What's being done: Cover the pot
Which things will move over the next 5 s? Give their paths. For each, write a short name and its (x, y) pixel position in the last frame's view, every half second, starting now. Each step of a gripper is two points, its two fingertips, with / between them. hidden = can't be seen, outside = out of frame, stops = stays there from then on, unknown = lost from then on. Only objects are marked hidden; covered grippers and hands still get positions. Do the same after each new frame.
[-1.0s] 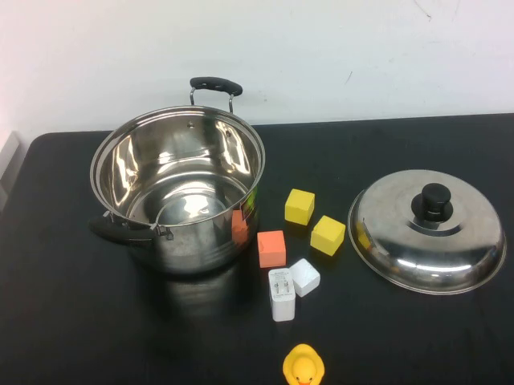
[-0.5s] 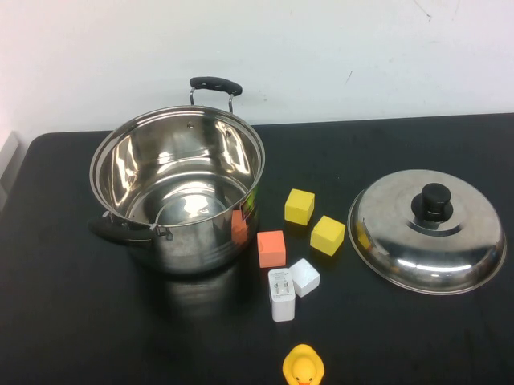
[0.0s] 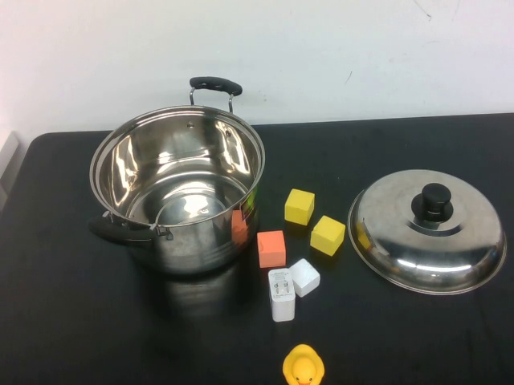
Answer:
steel lid with black knob: (427, 231) (427, 231) (427, 231) (427, 231) (427, 231) (427, 231) (427, 230) (428, 225) (367, 164) (223, 133) (181, 145)
robot's right gripper: outside outside outside outside (465, 155)/(512, 147) (408, 192)/(448, 181) (409, 195)/(447, 186) (416, 187)/(438, 181) (362, 79)/(388, 67) (181, 82)/(204, 69) (156, 96)/(178, 87)

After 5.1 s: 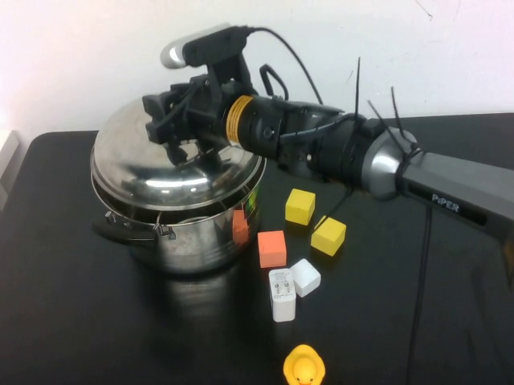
robot's right gripper: (152, 103)/(175, 94) (151, 117)/(172, 107) (158, 117)/(180, 107) (158, 107)/(190, 92) (294, 4)/(299, 2) (424, 125)/(424, 125) outside outside outside outside outside

